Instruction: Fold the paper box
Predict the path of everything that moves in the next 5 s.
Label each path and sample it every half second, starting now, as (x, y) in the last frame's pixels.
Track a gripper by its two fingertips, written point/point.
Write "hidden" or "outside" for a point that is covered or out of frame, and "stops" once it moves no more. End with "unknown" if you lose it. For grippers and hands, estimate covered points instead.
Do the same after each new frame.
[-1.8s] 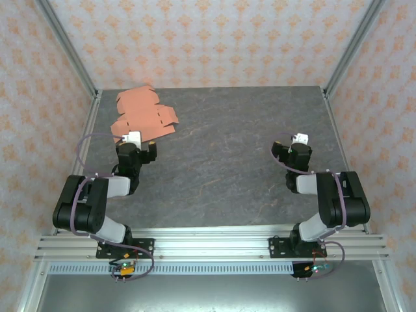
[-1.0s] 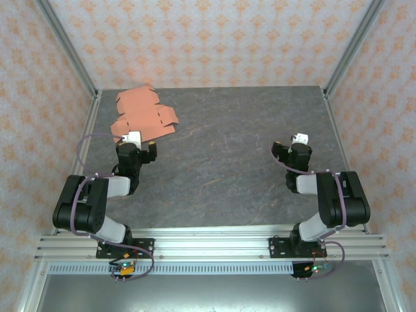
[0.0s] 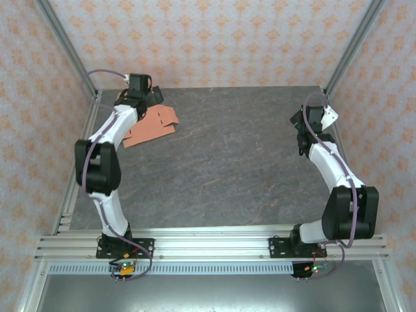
salmon paper box blank: (142, 116) (155, 120) (190, 146) (201, 152) (205, 155) (206, 155) (207, 157) (208, 158) (207, 157) (205, 155) (204, 153)
robot's left gripper: (133, 101)/(154, 94) (157, 128)/(176, 124) (195, 153)/(215, 150) (192, 135)/(212, 131) (176, 160)/(197, 154) (176, 159)/(196, 153) (175, 161)/(195, 155) (173, 166)/(193, 160) (173, 168)/(193, 161) stops
robot's right gripper: (303, 117)/(321, 134) (290, 130)/(309, 144) (279, 130)/(297, 143) (256, 134)/(270, 147) (240, 147)/(245, 163) (240, 146)/(243, 161) (240, 149)/(244, 167) (241, 151)/(245, 171) (242, 154)/(244, 166) (242, 149)/(243, 153) (241, 150)/(243, 160)

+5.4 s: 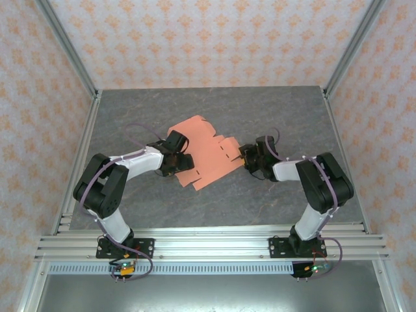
salmon paper box blank: (203, 152) (200, 152) (198, 151) (209, 142) (223, 132) (225, 130) (208, 143) (208, 143) (208, 143) (211, 133) (209, 154)
robot's left gripper: (173, 170)/(189, 166) (173, 170)/(188, 166) (173, 170)/(188, 166) (173, 167)/(191, 162) (165, 141)/(186, 133) (157, 138)/(176, 126) (158, 166)/(174, 155) (180, 171)/(194, 165) (187, 163)/(193, 161) (183, 166)/(196, 161) (168, 133)/(190, 131)
robot's right gripper: (240, 150)/(242, 157) (237, 145)/(239, 151) (234, 142)/(235, 147) (234, 141)/(234, 141) (249, 115)/(249, 115) (200, 131)/(203, 129) (205, 142)/(217, 138) (240, 123)/(251, 124) (237, 135)/(244, 136) (242, 136)/(242, 136) (233, 145)/(234, 144)

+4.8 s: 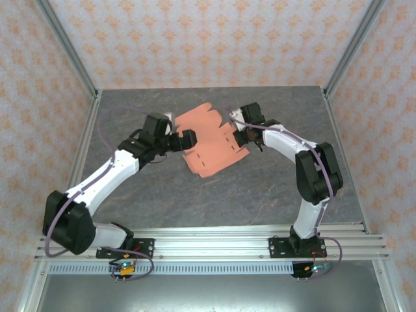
salmon paper box blank: (209, 140) (209, 174) (209, 174) (218, 172) (228, 170) (237, 164) (240, 157) (243, 155) (243, 156) stops
robot's left gripper: (173, 143)/(193, 138) (176, 146)/(195, 145) (216, 118)/(228, 130) (222, 148)/(226, 154) (224, 149)/(224, 149) (211, 142)/(212, 142) (210, 142)/(210, 142) (212, 140)/(213, 139) (213, 139)/(214, 139) (214, 141)/(214, 141) (217, 139)/(218, 139)
robot's right gripper: (239, 135)/(240, 135) (225, 139)/(227, 129) (261, 115)/(273, 117) (263, 120)/(275, 125) (258, 122)/(269, 127) (237, 129)/(246, 137) (217, 142)/(228, 147) (217, 145)/(231, 148) (225, 146)/(234, 148) (230, 147)/(240, 151) (237, 124)/(248, 138)

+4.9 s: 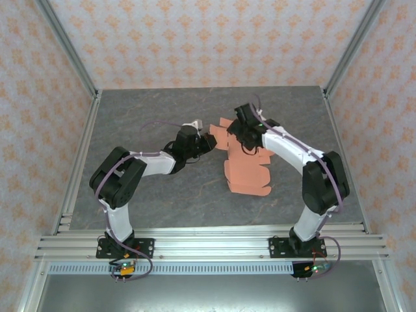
salmon paper box blank: (246, 157) (249, 155) (251, 154) (250, 154) (253, 149) (257, 145) (259, 141) (257, 141) (254, 141) (246, 137) (236, 131)
robot's left gripper: (215, 140)/(216, 140) (220, 137)/(220, 137) (222, 138)/(222, 138) (222, 138)/(223, 138) (206, 135)/(218, 135) (212, 133)/(223, 133) (221, 142)/(232, 143) (216, 142)/(228, 142) (212, 140)/(224, 141) (203, 143)/(216, 145) (188, 149)/(202, 150)
robot's right gripper: (233, 131)/(246, 141) (244, 107)/(251, 126) (246, 118)/(252, 132) (249, 125)/(249, 126) (243, 126)/(243, 126) (239, 127)/(239, 127) (237, 126)/(237, 126) (235, 128)/(235, 128) (233, 126)/(233, 126) (230, 130)/(230, 130) (224, 118)/(224, 118)

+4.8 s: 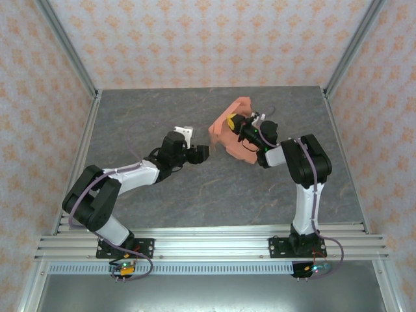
salmon paper box blank: (237, 131) (235, 132) (233, 132) (233, 134) (233, 136) (233, 138) (233, 140) (233, 143) (231, 146) (229, 147) (224, 157)
robot's left gripper: (194, 146)/(207, 148) (191, 149)/(202, 150) (207, 143)/(218, 147) (206, 148)/(218, 153) (194, 149)/(208, 154) (207, 146)/(217, 151) (205, 148)/(217, 152) (203, 147)/(216, 152) (202, 152)/(215, 158) (204, 147)/(213, 151) (201, 146)/(205, 147)
robot's right gripper: (228, 117)/(228, 117) (222, 123)/(222, 123) (223, 126)/(223, 126) (223, 127)/(223, 127) (223, 127)/(223, 127) (220, 131)/(220, 131) (220, 134)/(220, 134) (220, 135)/(220, 135) (219, 137)/(219, 137) (217, 138)/(217, 138) (213, 142)/(213, 142)

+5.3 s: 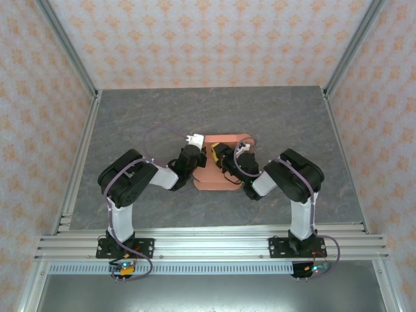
salmon paper box blank: (221, 162) (216, 168) (219, 170) (217, 172) (215, 173) (214, 170) (215, 169) (218, 170) (218, 169) (215, 168) (209, 169)
robot's left gripper: (200, 146)/(202, 147) (200, 147)/(202, 148) (203, 149)/(205, 150) (204, 150)/(207, 151) (198, 152)/(203, 154) (204, 147)/(205, 147) (205, 149)/(208, 150) (208, 149)/(209, 149) (206, 153)/(207, 153) (198, 151)/(199, 151) (195, 150)/(196, 150)
robot's right gripper: (212, 145)/(212, 149) (221, 136)/(224, 140) (225, 125)/(236, 127) (214, 149)/(223, 149) (214, 151)/(221, 151) (213, 150)/(220, 150) (213, 151)/(220, 151) (215, 149)/(223, 149) (223, 149)/(233, 150) (253, 149)/(265, 146) (239, 158)/(245, 152)

